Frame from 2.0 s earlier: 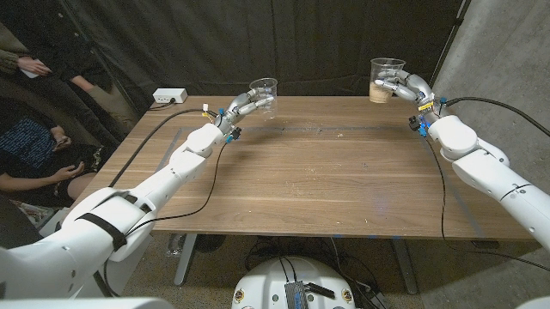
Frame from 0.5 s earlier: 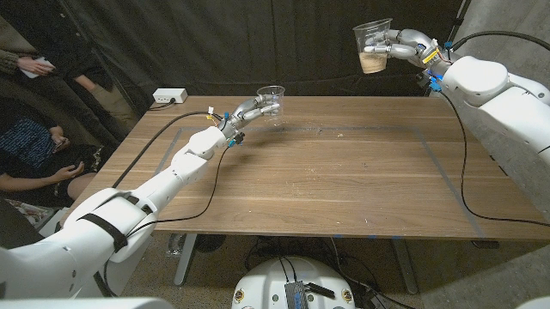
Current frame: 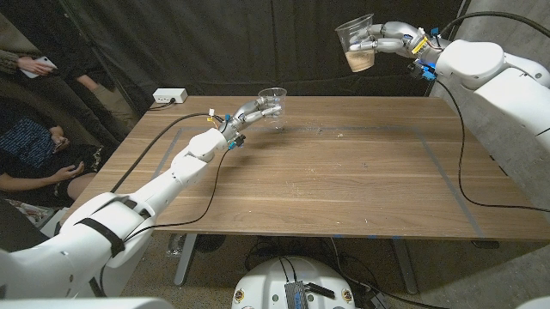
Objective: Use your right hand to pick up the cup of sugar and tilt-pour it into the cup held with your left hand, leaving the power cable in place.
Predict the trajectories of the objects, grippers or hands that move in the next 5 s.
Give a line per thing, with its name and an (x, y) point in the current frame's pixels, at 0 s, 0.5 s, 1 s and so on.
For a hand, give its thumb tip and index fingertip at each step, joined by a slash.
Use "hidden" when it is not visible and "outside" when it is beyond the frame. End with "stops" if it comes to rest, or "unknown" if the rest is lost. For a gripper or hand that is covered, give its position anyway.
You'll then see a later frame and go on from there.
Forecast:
clear plastic cup: (357, 44) (342, 50) (332, 55) (323, 64) (316, 70) (311, 75) (309, 80) (309, 84) (310, 87) (312, 89) (314, 93)
clear plastic cup: (273, 108) (274, 110) (276, 112) (277, 114) (279, 115) (280, 116) (282, 115) (285, 116) (288, 117) (290, 119) (290, 121)
light brown sugar: (361, 60) (347, 66) (338, 72) (330, 79) (324, 84) (319, 89) (318, 92) (319, 94) (321, 96) (323, 97) (326, 99)
left robot hand: (281, 108)/(278, 99) (281, 111)/(278, 102) (282, 112)/(279, 104) (283, 114)/(281, 105) (285, 115)/(283, 106) (286, 116)/(285, 106) (288, 115)/(288, 107) (291, 116)/(291, 107) (293, 117)/(294, 108) (296, 119)/(296, 111) (297, 122)/(297, 112)
right robot hand: (350, 47)/(352, 38) (335, 54)/(336, 44) (326, 61)/(326, 51) (318, 69)/(317, 60) (311, 76)/(310, 67) (307, 82)/(305, 73) (305, 87)/(303, 78) (306, 90)/(303, 81) (307, 94)/(304, 84) (310, 97)/(306, 88) (312, 100)/(308, 92)

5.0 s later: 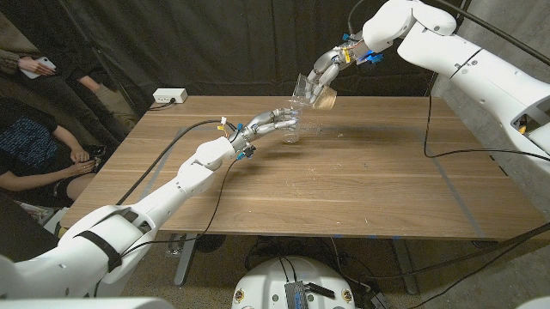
clear plastic cup: (314, 93) (316, 93) (317, 92) (317, 92) (316, 91) (316, 90) (318, 92) (320, 93) (322, 93) stops
light brown sugar: (326, 99) (328, 98) (329, 97) (329, 95) (327, 94) (325, 95) (325, 96) (325, 97) (323, 100) (322, 102) (319, 108)
right robot hand: (312, 100)/(308, 92) (314, 101)/(309, 93) (316, 101)/(310, 94) (317, 100)/(310, 93) (316, 100)/(309, 93) (317, 100)/(310, 93) (319, 101)/(312, 94) (322, 102)/(314, 95) (324, 103)/(315, 96) stops

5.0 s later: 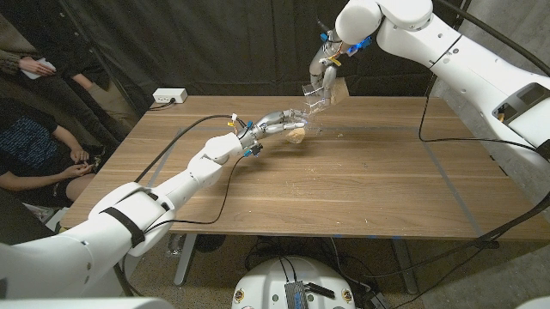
clear plastic cup: (325, 95) (326, 97) (327, 98) (327, 98) (327, 99) (327, 100) (327, 100) (326, 99) (326, 95) (327, 88) (328, 83)
light brown sugar: (319, 108) (315, 114) (312, 118) (311, 119) (310, 121) (308, 123) (304, 126) (297, 130) (296, 130) (295, 129) (292, 125)
right robot hand: (327, 105)/(318, 98) (328, 106)/(319, 99) (330, 107)/(320, 100) (330, 108)/(320, 100) (330, 108)/(320, 101) (330, 109)/(320, 101) (330, 109)/(320, 101) (330, 107)/(320, 101) (328, 103)/(319, 96) (327, 96)/(320, 88) (328, 92)/(322, 84)

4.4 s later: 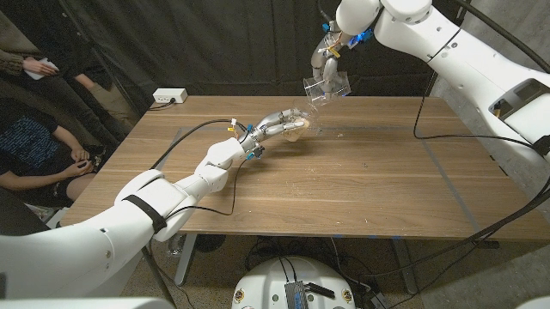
clear plastic cup: (327, 88) (328, 84) (329, 80) (333, 75) (341, 70) (348, 65) (354, 63) (359, 61) (362, 64) (364, 68) (368, 69)
clear plastic cup: (298, 121) (295, 118) (292, 115) (288, 112) (285, 109) (283, 106) (280, 104) (276, 102) (272, 101) (267, 100) (261, 97)
light brown sugar: (296, 130) (293, 126) (290, 122) (287, 119) (284, 116) (282, 113) (279, 111) (276, 110) (272, 110) (268, 108) (262, 106)
left robot hand: (303, 124)/(301, 112) (300, 121)/(298, 110) (297, 118)/(296, 108) (293, 114)/(292, 105) (290, 110)/(287, 102) (287, 107)/(283, 99) (284, 105)/(279, 97) (281, 104)/(275, 95) (277, 103)/(270, 94) (272, 101)/(264, 93) (266, 97)/(258, 90)
right robot hand: (327, 97)/(320, 89) (328, 93)/(321, 85) (328, 89)/(323, 81) (331, 84)/(327, 75) (338, 77)/(337, 68) (344, 72)/(345, 63) (349, 68)/(351, 59) (354, 66)/(357, 57) (357, 68)/(360, 59) (359, 70)/(363, 62) (361, 71)/(365, 64)

